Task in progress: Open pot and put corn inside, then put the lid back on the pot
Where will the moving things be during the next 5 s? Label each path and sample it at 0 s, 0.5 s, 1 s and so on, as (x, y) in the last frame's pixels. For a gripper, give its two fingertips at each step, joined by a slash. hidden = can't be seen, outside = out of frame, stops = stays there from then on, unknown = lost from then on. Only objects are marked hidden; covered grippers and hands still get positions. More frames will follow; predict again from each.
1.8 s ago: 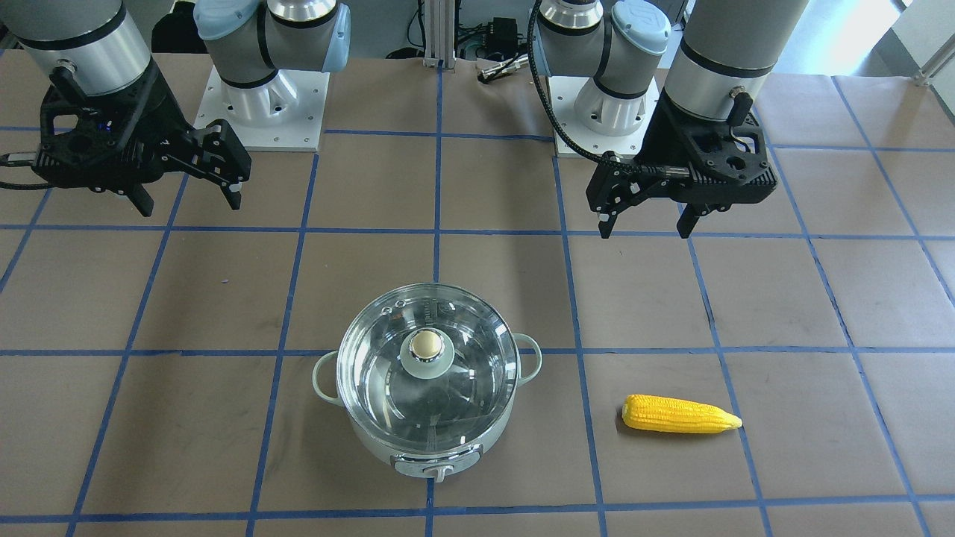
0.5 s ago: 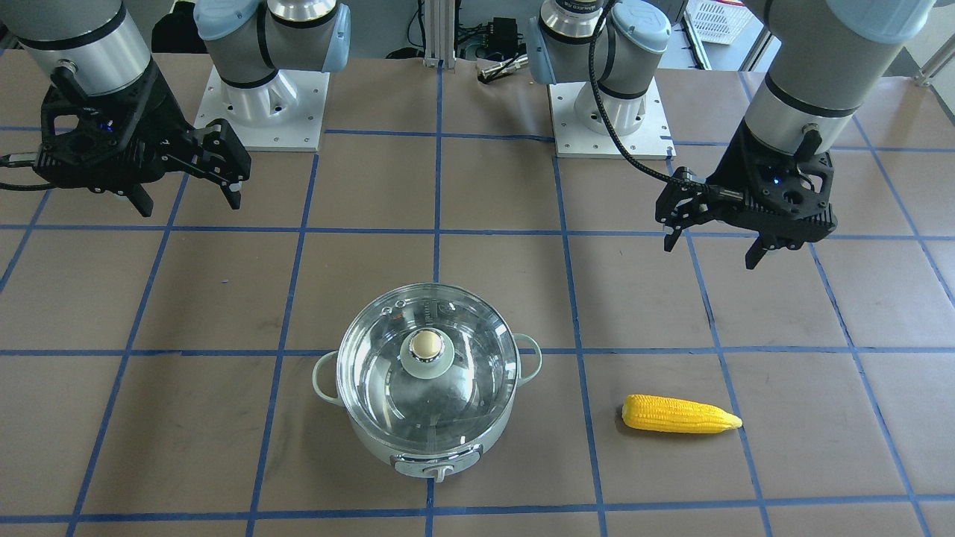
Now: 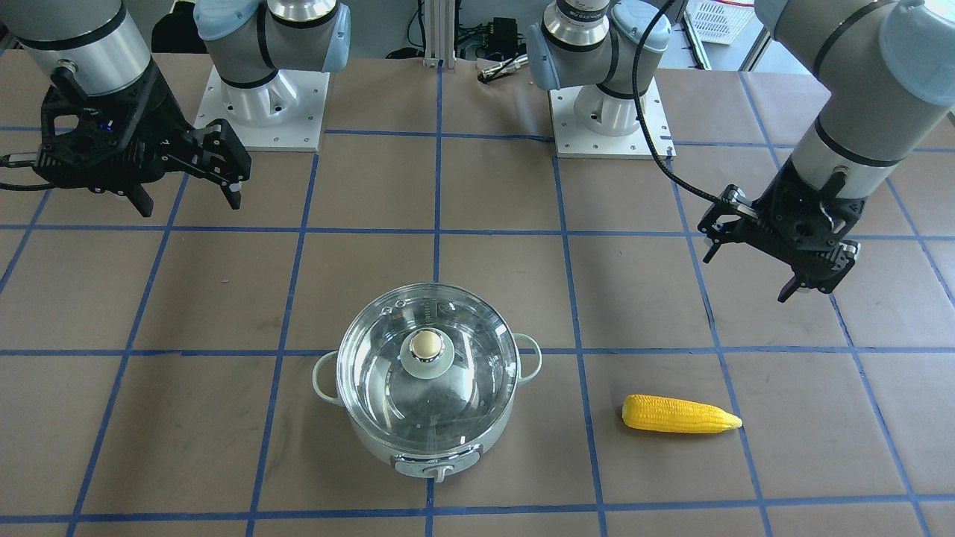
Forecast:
glass pot lid: (428, 365) (428, 365) (428, 365) (428, 365) (428, 365) (428, 365) (428, 365) (364, 319) (290, 266) (240, 230) (226, 219)
yellow corn cob: (680, 415) (680, 415) (680, 415) (680, 415) (680, 415) (680, 415) (680, 415) (683, 414) (685, 412) (658, 397) (589, 360)
robot's left gripper: (776, 296)/(708, 261) (787, 350)/(733, 299) (773, 398)/(738, 340) (753, 418)/(727, 360) (738, 433)/(719, 376) (719, 441)/(701, 385) (705, 448)/(689, 393) (699, 447)/(683, 395) (697, 435)/(689, 408) (705, 420)/(696, 392) (636, 375)/(632, 355)
robot's right gripper: (235, 204)/(153, 209) (235, 205)/(154, 210) (243, 220)/(161, 224) (388, 293)/(309, 297) (450, 355)/(380, 354) (454, 362)/(392, 360) (443, 362)/(408, 362) (439, 352)/(402, 353) (341, 281)/(299, 283) (243, 208)/(199, 211) (235, 201)/(191, 204)

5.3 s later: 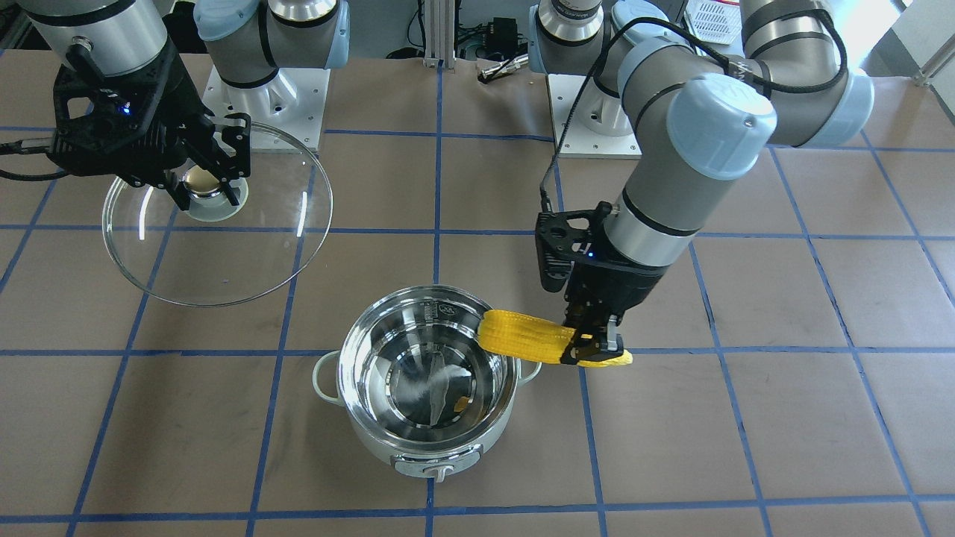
glass pot lid: (218, 213) (218, 213) (218, 214) (218, 214) (220, 220) (227, 235) (233, 250) (334, 298) (401, 333) (434, 354) (433, 357)
yellow corn cob: (551, 340) (486, 352) (440, 363) (437, 369) (435, 375) (432, 380) stops
robot's left gripper: (567, 361)/(563, 341) (490, 369)/(486, 349) (454, 380)/(450, 360) (453, 386)/(448, 366) (453, 386)/(446, 365) (456, 387)/(434, 332) (512, 354)/(478, 299) (650, 330)/(590, 282) (719, 290)/(647, 267) (729, 244)/(659, 246) (710, 238)/(646, 249)
robot's right gripper: (235, 200)/(191, 203) (235, 199)/(191, 202) (236, 198)/(191, 202) (235, 200)/(191, 204) (235, 201)/(191, 204) (236, 201)/(191, 205) (247, 229)/(202, 234) (355, 285)/(313, 289) (425, 331)/(388, 333) (448, 350)/(412, 352) (449, 353)/(413, 354)

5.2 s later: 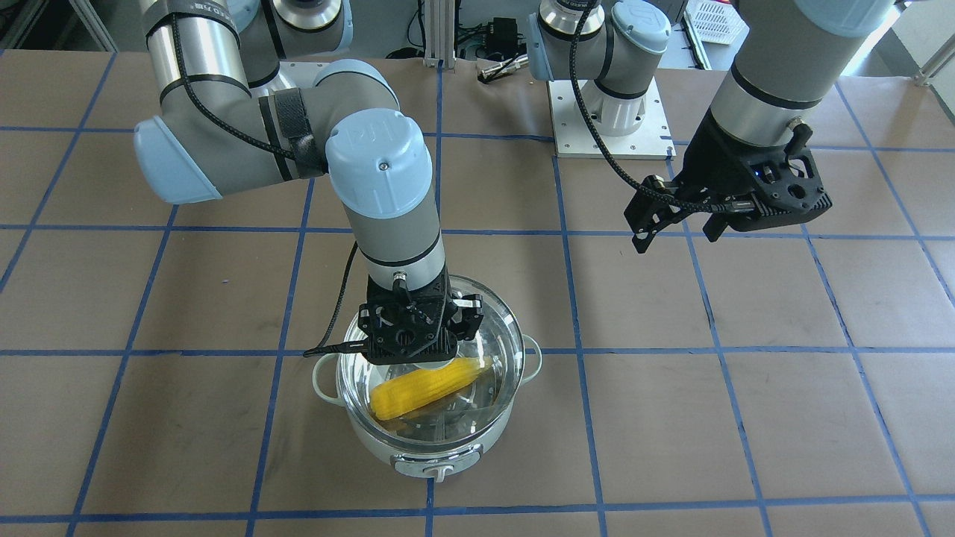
robot's right gripper: (447, 353)/(412, 355) (446, 353)/(411, 355) (443, 353)/(409, 355) (442, 357)/(407, 359) (444, 363)/(409, 365) (443, 364)/(408, 366) (444, 361)/(405, 365) (451, 348)/(381, 355) (449, 345)/(379, 351) (344, 263)/(267, 266) (293, 198)/(214, 199)

